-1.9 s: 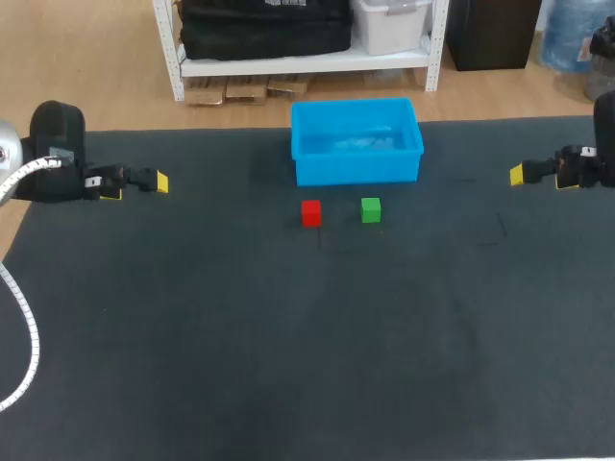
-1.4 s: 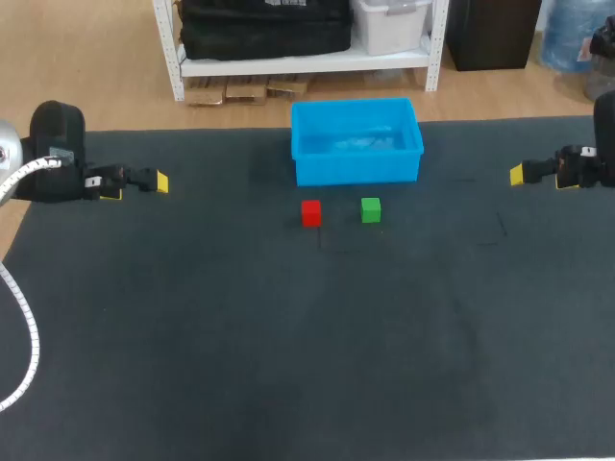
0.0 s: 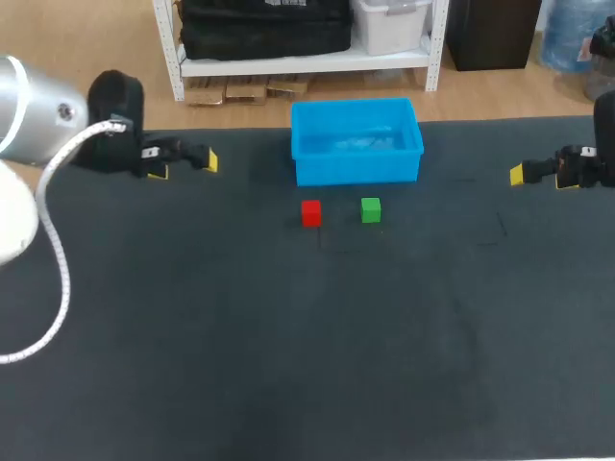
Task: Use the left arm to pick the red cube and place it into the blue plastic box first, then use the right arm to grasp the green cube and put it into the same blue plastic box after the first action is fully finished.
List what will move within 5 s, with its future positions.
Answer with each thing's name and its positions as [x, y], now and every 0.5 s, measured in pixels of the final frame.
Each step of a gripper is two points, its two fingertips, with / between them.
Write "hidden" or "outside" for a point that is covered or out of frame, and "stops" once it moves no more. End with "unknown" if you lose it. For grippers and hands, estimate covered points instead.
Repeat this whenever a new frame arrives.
robot's left gripper: [165, 174]/[211, 168] [192, 166]/[241, 161] [210, 156]/[262, 152] [227, 149]/[280, 145] [246, 146]/[301, 143] [257, 149]/[312, 146] [268, 147]/[324, 146] [273, 153]/[328, 153] [276, 159]/[331, 157] [278, 171]/[332, 170] [280, 185]/[333, 183]

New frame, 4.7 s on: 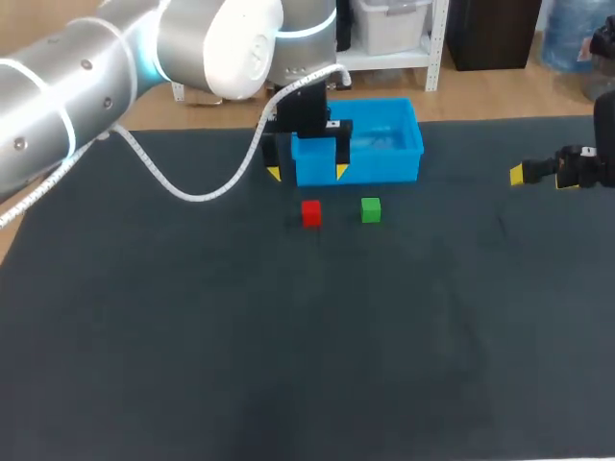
red cube: [311, 213] [311, 213] [311, 213] [311, 213] [311, 213] [311, 213] [311, 213] [311, 213] [308, 213] [306, 208] [306, 199]
robot's left gripper: [279, 177]/[332, 176] [282, 187]/[335, 185] [283, 195]/[334, 193] [282, 204]/[333, 201] [281, 217]/[331, 214] [279, 223]/[329, 220] [277, 222]/[327, 219] [279, 224]/[327, 223] [295, 223]/[312, 223] [294, 221]/[311, 221] [294, 208]/[311, 208]

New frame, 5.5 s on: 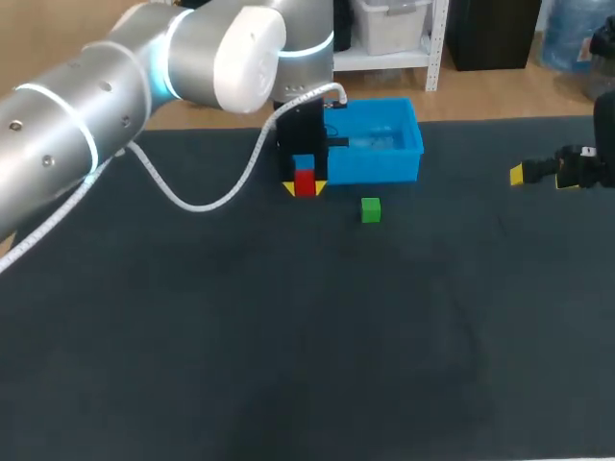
red cube: [305, 183] [304, 163] [305, 145] [291, 124] [281, 111] [300, 109] [327, 106] [324, 104] [320, 105] [321, 111] [323, 121]
robot's left gripper: [294, 193]/[312, 192] [293, 175]/[311, 174] [294, 156]/[312, 156] [283, 134]/[301, 134] [276, 121]/[292, 121] [294, 118]/[311, 119] [320, 115]/[337, 114] [318, 113]/[335, 111] [314, 113]/[331, 111] [316, 121]/[332, 119] [317, 128]/[333, 126]

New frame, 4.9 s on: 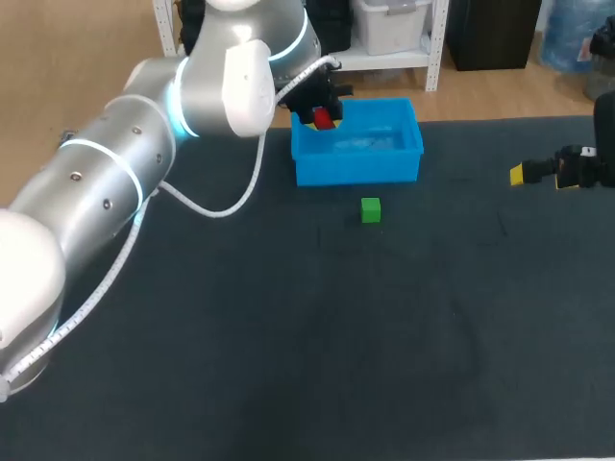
red cube: [323, 118] [326, 131] [325, 148] stops
robot's left gripper: [317, 126]/[333, 125] [317, 131]/[335, 129] [304, 129]/[349, 124] [303, 112]/[349, 109] [300, 93]/[348, 90] [291, 83]/[339, 81] [280, 76]/[326, 75] [273, 70]/[319, 69] [265, 73]/[311, 74] [261, 80]/[304, 84] [249, 87]/[289, 92]

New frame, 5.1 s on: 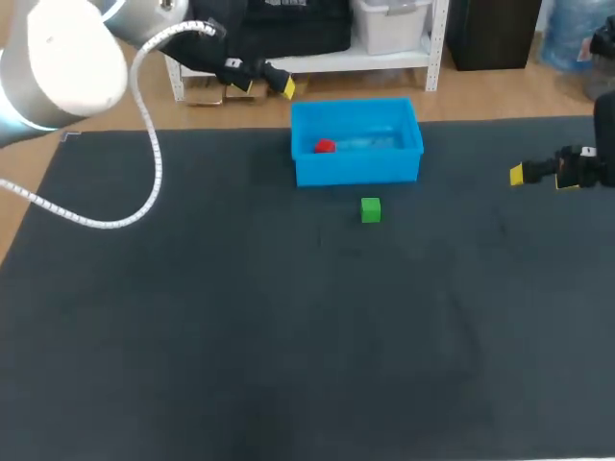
robot's left gripper: [248, 88]/[288, 95] [247, 102]/[285, 110] [243, 122]/[281, 130] [241, 140]/[280, 148] stops
robot's right gripper: [513, 181]/[556, 185] [513, 181]/[556, 185] [513, 181]/[556, 185] [513, 181]/[556, 185] [513, 181]/[556, 185] [516, 179]/[559, 181] [489, 168]/[534, 170] [456, 165]/[503, 166] [422, 159]/[472, 159] [396, 162]/[448, 160] [377, 161]/[430, 157]

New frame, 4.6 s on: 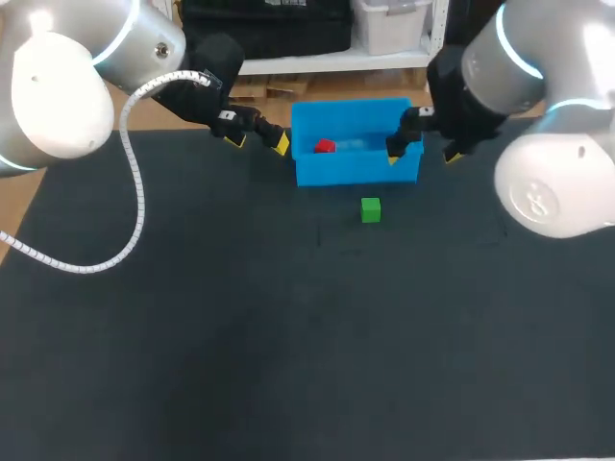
robot's right gripper: [392, 161]/[445, 159] [374, 162]/[427, 157] [366, 162]/[420, 156] [361, 166]/[414, 158] [353, 171]/[406, 162] [349, 176]/[400, 168] [350, 187]/[401, 179] [343, 195]/[395, 190] [344, 207]/[395, 201] [346, 205]/[395, 200] [343, 212]/[392, 206]

